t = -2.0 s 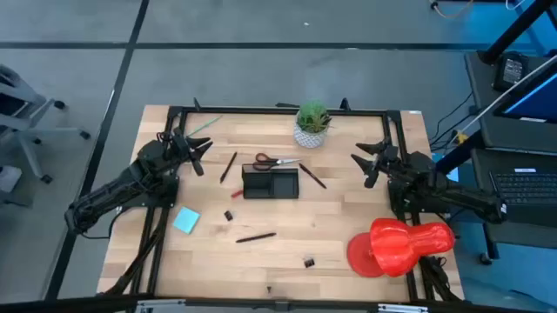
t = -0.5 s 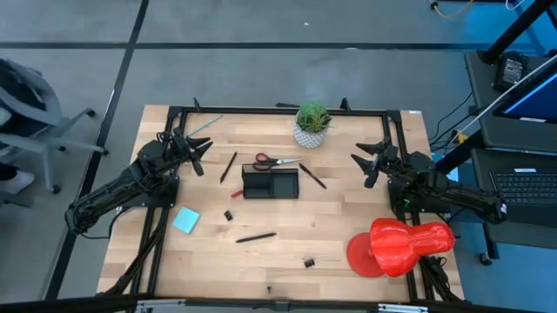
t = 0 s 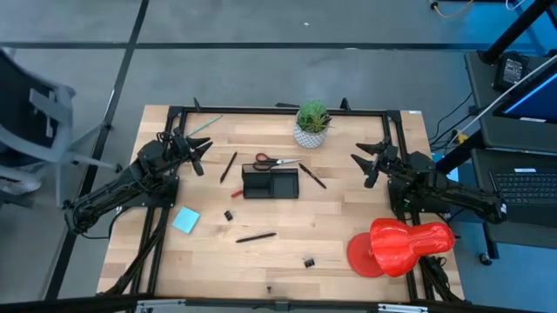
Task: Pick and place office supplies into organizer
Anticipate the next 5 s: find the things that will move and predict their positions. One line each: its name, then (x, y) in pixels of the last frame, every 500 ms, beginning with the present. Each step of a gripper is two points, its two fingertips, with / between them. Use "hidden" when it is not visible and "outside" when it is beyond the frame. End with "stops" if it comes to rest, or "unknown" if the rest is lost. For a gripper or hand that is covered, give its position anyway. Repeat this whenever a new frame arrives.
robot's left gripper: (211, 139)/(213, 142) (211, 139)/(213, 142) (211, 139)/(213, 142) (211, 139)/(213, 142) (211, 139)/(213, 142) (211, 139)/(213, 142) (211, 139)/(213, 142) (210, 138)/(212, 142) (213, 142)/(216, 150) (219, 146)/(221, 156) (237, 158)/(239, 168)

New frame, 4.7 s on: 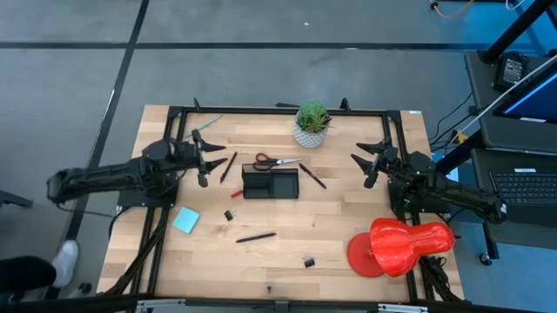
small red stick: (237, 194) (237, 194) (237, 194) hidden hidden hidden hidden hidden (263, 191) hidden hidden
robot's left gripper: (227, 148)/(229, 159) (235, 167)/(237, 177) (234, 187)/(235, 197) (234, 190)/(237, 198) (234, 191)/(236, 198) (234, 193)/(235, 195) (234, 195)/(234, 195) (247, 194)/(247, 195) (258, 190)/(259, 191) stops

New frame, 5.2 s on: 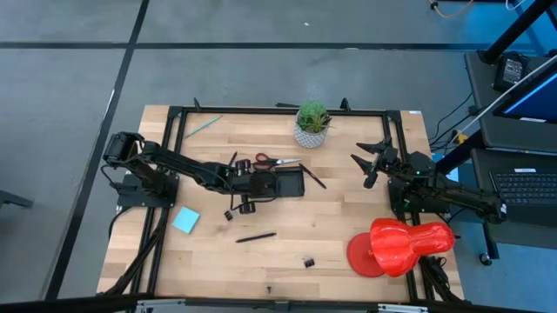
robot's left gripper: (258, 187)/(258, 188) (259, 189)/(259, 190) (259, 188)/(259, 191) (259, 187)/(259, 191) (258, 189)/(258, 190) (258, 188)/(258, 189) (248, 209)/(247, 214) (239, 209)/(237, 218) (229, 209)/(227, 216) (232, 211)/(231, 217) (232, 213)/(231, 215)

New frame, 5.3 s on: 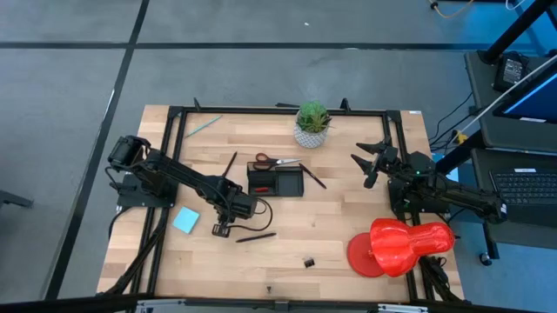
robot's left gripper: (232, 216)/(232, 217) (245, 208)/(245, 208) (257, 197)/(257, 197) (264, 190)/(264, 191) (264, 189)/(264, 189) (264, 189)/(264, 189) (264, 188)/(264, 190) (270, 193)/(269, 197) (271, 214)/(271, 222) (274, 224)/(273, 233) (273, 229)/(273, 238)

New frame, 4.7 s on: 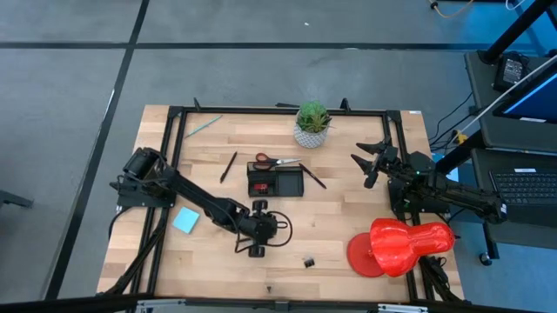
black pen: (256, 237) (256, 237) hidden hidden hidden (280, 160) (270, 158) (264, 157) (269, 161) (266, 167) (266, 168)
robot's left gripper: (274, 228)/(273, 237) (273, 230)/(273, 239) (272, 232)/(272, 239) (272, 234)/(272, 236) (277, 223)/(277, 224) (285, 169)/(285, 171) (272, 153)/(272, 155) (266, 153)/(266, 155) (273, 157)/(273, 158) (276, 161)/(276, 163) (276, 162)/(276, 164)

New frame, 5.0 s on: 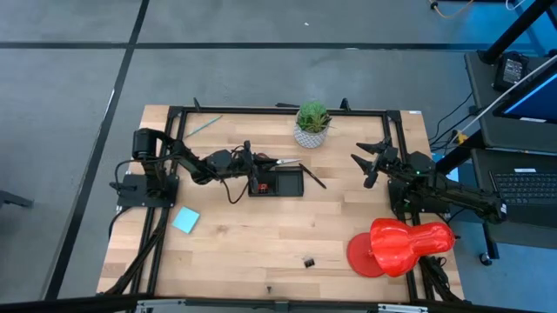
robot's left gripper: (276, 162)/(276, 164) (276, 163)/(277, 167) (275, 156)/(276, 164) (263, 157)/(265, 165) (249, 162)/(251, 169) (241, 150)/(244, 157) (239, 154)/(242, 161) (235, 157)/(238, 164) (230, 166)/(233, 172) (224, 167)/(228, 172) (224, 168)/(229, 173)

